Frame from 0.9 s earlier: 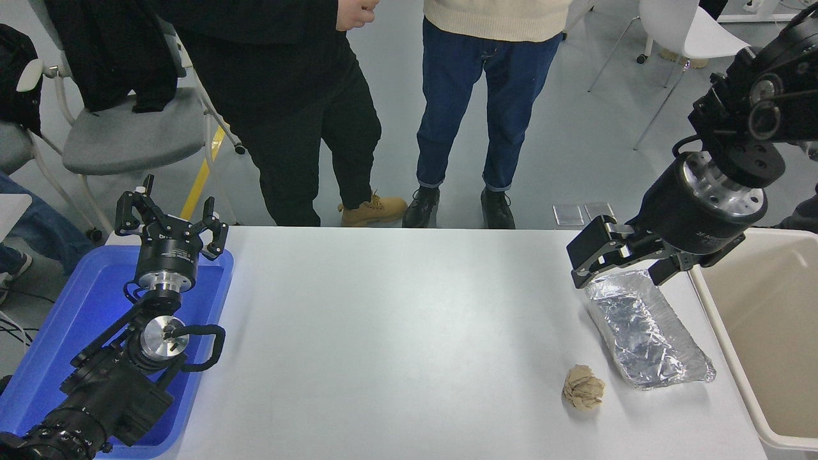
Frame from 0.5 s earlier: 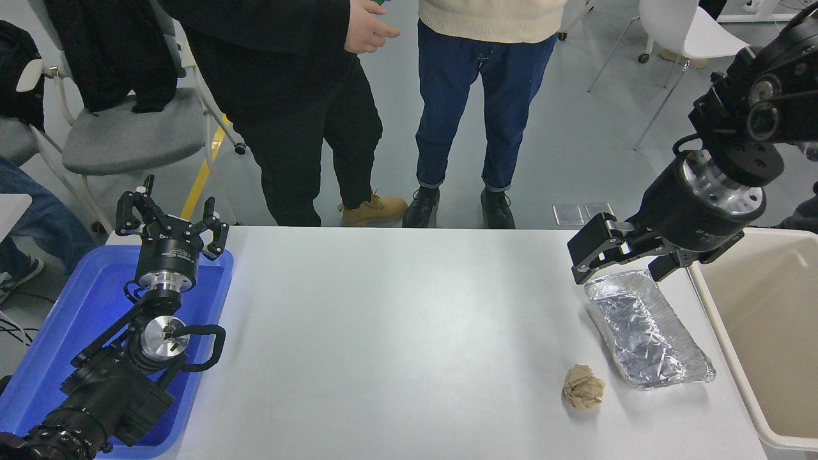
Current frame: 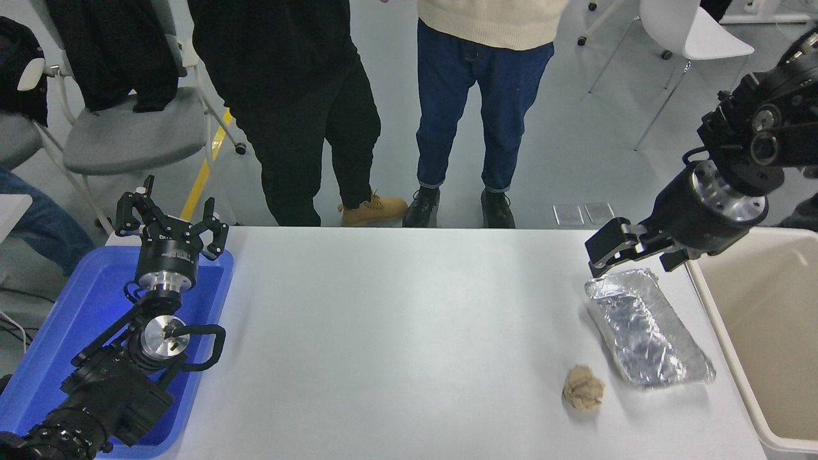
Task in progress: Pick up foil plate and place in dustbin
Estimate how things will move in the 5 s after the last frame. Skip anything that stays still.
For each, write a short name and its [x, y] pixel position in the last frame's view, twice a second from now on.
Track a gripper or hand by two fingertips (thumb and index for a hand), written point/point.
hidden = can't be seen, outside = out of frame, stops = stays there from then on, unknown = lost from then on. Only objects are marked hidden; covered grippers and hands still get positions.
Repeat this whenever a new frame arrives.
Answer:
silver foil tray: [644, 328] [644, 328] [644, 328] [644, 328] [644, 328] [635, 322] [632, 313] [652, 275] [701, 222] [733, 211] [793, 227]
left hand of person in black: outside outside outside outside outside [470, 0]/[484, 13] [396, 11]/[399, 39] [356, 14]/[358, 50] stops
hand of person in cream sweater: outside [571, 8]/[594, 13] [561, 15]/[581, 17] [562, 21]/[580, 23] [532, 33]/[547, 34] outside outside outside outside outside outside
robot's right gripper: [597, 271]/[664, 266] [672, 275]/[729, 266] [682, 313]/[736, 306] [667, 333]/[719, 332] [663, 323]/[693, 324] [666, 320]/[666, 320] [660, 319]/[660, 319] [687, 248]/[687, 248] [743, 180]/[743, 180] [774, 173]/[774, 173] outside

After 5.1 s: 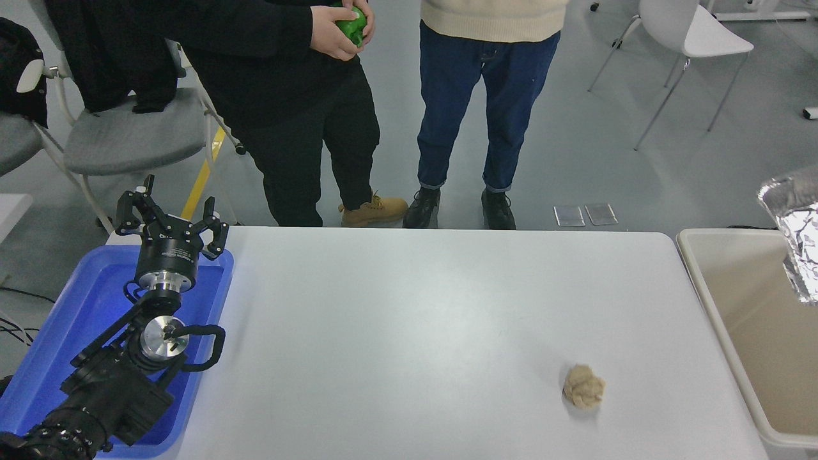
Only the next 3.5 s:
silver foil tray: [810, 233] [808, 298] [785, 340] [769, 363] hidden hidden hidden hidden
robot's right gripper: outside outside outside [797, 317]/outside [695, 284]/[748, 295] [613, 270]/[667, 272] [549, 278]/[616, 270] unknown

